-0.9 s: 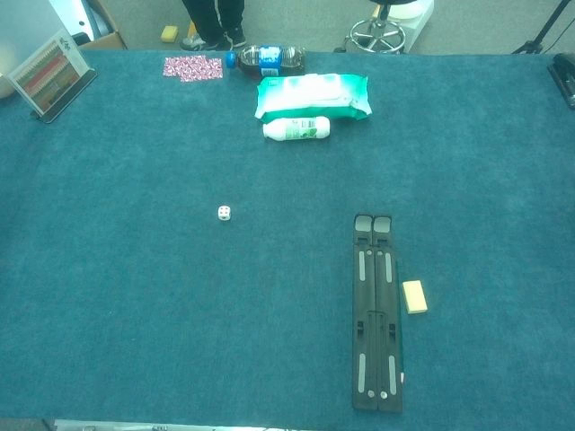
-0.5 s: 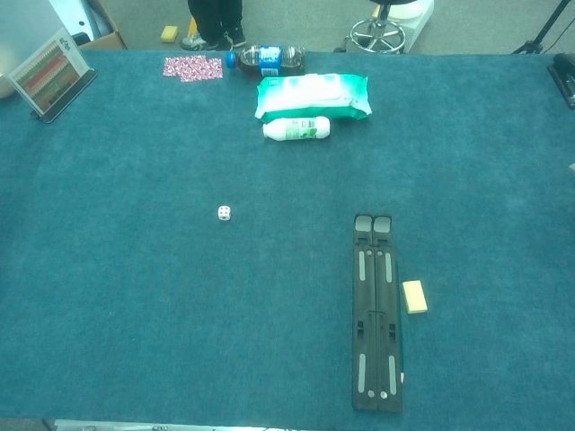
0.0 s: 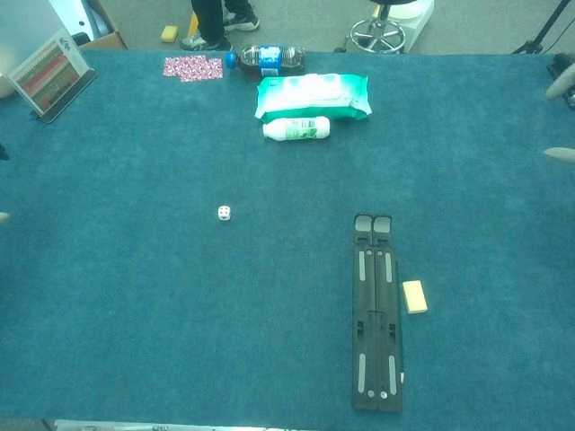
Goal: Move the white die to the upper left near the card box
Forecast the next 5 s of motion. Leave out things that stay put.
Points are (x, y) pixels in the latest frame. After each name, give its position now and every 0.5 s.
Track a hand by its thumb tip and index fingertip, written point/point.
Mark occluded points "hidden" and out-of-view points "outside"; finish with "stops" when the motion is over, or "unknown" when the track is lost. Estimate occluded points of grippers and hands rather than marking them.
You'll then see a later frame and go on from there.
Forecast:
white die: (225, 213) (225, 213) (225, 213) (225, 213) (225, 213) (225, 213) (225, 213) (225, 213) (225, 213) (226, 209) (207, 183)
left robot hand: (8, 216)/(7, 158) (82, 221)/(90, 166) (147, 230)/(164, 181) (184, 227)/(201, 186) (201, 225)/(216, 193) (214, 226)/(229, 197) (219, 224)/(232, 198) (221, 221)/(229, 203) (222, 222)/(227, 207) (224, 217)/(228, 202) (206, 193)/(207, 176)
right robot hand: (544, 152)/(547, 97) (515, 152)/(510, 97) (515, 150)/(511, 97) (517, 152)/(514, 99) (521, 154)/(516, 101) (524, 154)/(521, 102) (526, 154)/(524, 103) (530, 156)/(528, 104) (532, 156)/(531, 105) stops

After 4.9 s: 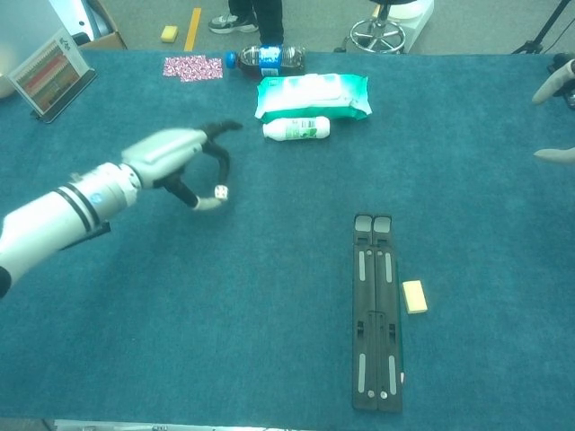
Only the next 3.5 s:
white die: (221, 192) (149, 145) (117, 88) (154, 122) (120, 92) stops
left robot hand: (220, 202)/(222, 186) (150, 156)/(147, 137) (117, 103)/(110, 77) (111, 162)/(115, 88) (100, 162)/(100, 96) (65, 160)/(62, 101) outside outside
right robot hand: (535, 154)/(534, 102) (531, 157)/(530, 106) (526, 159)/(524, 109) (526, 166)/(526, 117) (529, 166)/(529, 117) (532, 161)/(533, 112) (533, 165)/(533, 115) (554, 179)/(557, 126)

